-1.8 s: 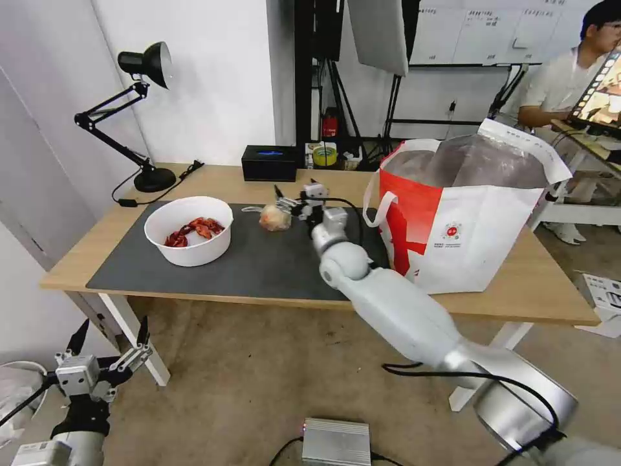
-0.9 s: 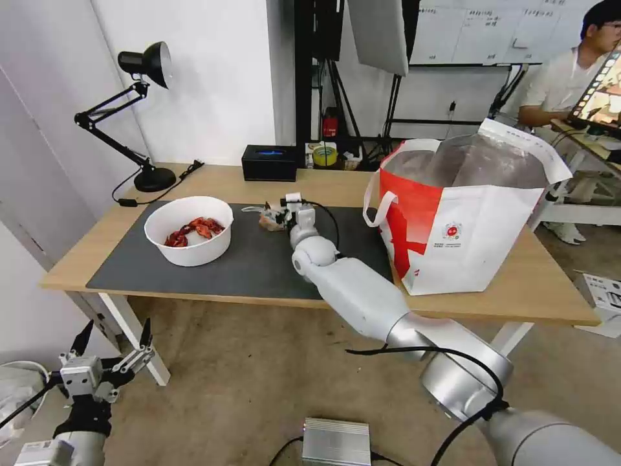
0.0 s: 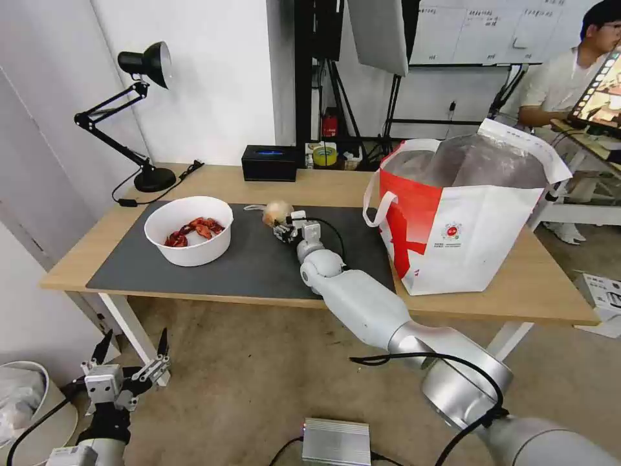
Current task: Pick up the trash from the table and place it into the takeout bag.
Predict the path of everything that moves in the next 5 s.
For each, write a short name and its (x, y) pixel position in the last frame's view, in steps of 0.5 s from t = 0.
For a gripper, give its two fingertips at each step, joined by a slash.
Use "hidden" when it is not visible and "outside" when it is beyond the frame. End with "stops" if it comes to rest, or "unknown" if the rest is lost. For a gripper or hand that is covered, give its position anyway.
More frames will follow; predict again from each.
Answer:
plastic-wrapped bun: (278, 214) (281, 211) (281, 212) (277, 207) (277, 191) (286, 156) (318, 104) (409, 46) (483, 67) (484, 125) hidden
robot's left gripper: (109, 334)/(166, 331) (111, 338)/(168, 334) (114, 342)/(170, 337) (113, 338)/(170, 334) (115, 335)/(171, 332) (113, 329)/(167, 326) (106, 323)/(162, 320) (114, 317)/(169, 315) (121, 319)/(174, 318) (129, 322)/(181, 321) (130, 322)/(182, 321)
robot's right gripper: (299, 217)/(276, 221) (293, 220)/(287, 221) (288, 221)/(287, 221) (278, 206)/(277, 206) (279, 184)/(279, 184) (288, 142)/(287, 142) (320, 84)/(320, 84) (431, 18)/(431, 18) (502, 44)/(502, 44) (497, 109)/(497, 109) (501, 146)/(501, 146)

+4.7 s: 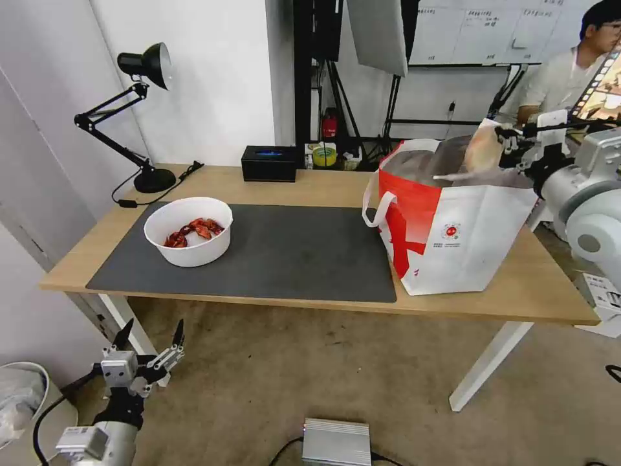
robot's left gripper: (130, 323)/(182, 322) (129, 322)/(181, 321) (128, 321)/(181, 320) (123, 319)/(177, 318) (127, 321)/(179, 319) (127, 320)/(179, 318) (139, 318)/(190, 319) (142, 319)/(192, 319) (140, 313)/(190, 313) (117, 261)/(166, 260) (114, 204)/(158, 204)
robot's right gripper: (498, 129)/(498, 129) (509, 146)/(497, 147) (517, 121)/(475, 124) (477, 120)/(430, 127) (441, 174)/(394, 192) (474, 232)/(424, 242) (462, 290)/(412, 294) (455, 294)/(406, 298) stops

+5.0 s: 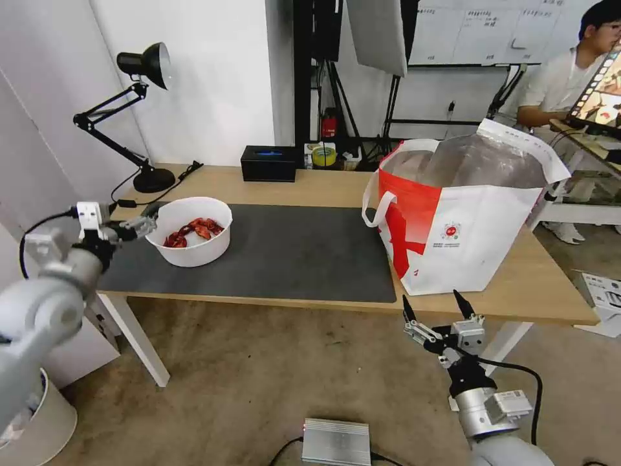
white bowl with crayfish shells: (189, 231) (189, 231) (189, 231) (190, 232) (191, 235) (192, 239) (199, 240) (215, 240) (245, 224) (291, 184) (361, 135)
robot's left gripper: (114, 205)/(158, 206) (122, 207)/(161, 210) (135, 214)/(171, 216) (131, 225)/(167, 226) (144, 225)/(179, 227) (158, 226)/(174, 227) (173, 225)/(173, 225) (182, 223)/(182, 223) (215, 205)/(215, 205) (252, 164)/(252, 164) (317, 109)/(317, 109)

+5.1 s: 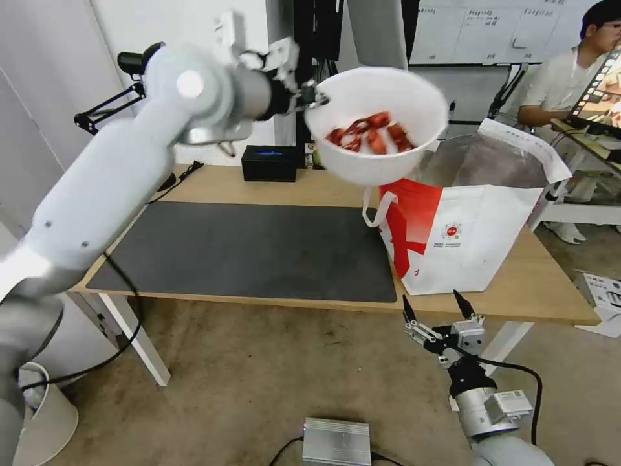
white bowl with crayfish shells: (376, 125) (439, 125) (503, 125) (486, 144) (469, 162) (456, 177) hidden hidden hidden hidden hidden
robot's left gripper: (331, 98)/(331, 98) (396, 94)/(396, 94) (447, 96)/(447, 96) (432, 103)/(433, 103) (413, 138)/(413, 138) (402, 155)/(413, 154) (392, 160)/(427, 157) (381, 158)/(426, 153) (386, 152)/(433, 145) (373, 125)/(421, 117) (316, 129)/(359, 134)

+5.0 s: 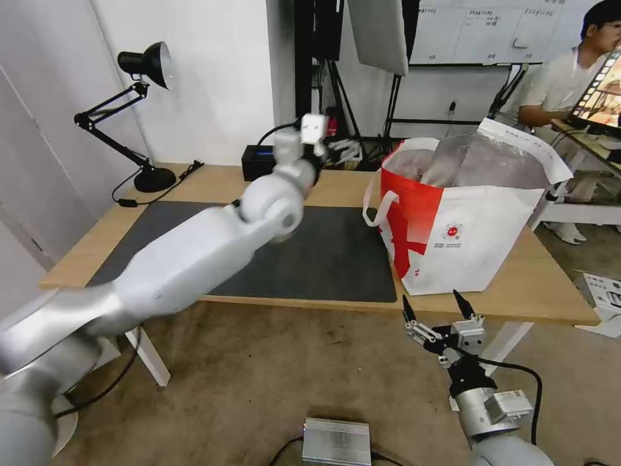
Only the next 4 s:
robot's left gripper: (316, 129)/(359, 134) (220, 173)/(262, 180) (154, 210)/(203, 216) (153, 251)/(204, 254) (129, 273)/(185, 276) (138, 274)/(192, 275) stops

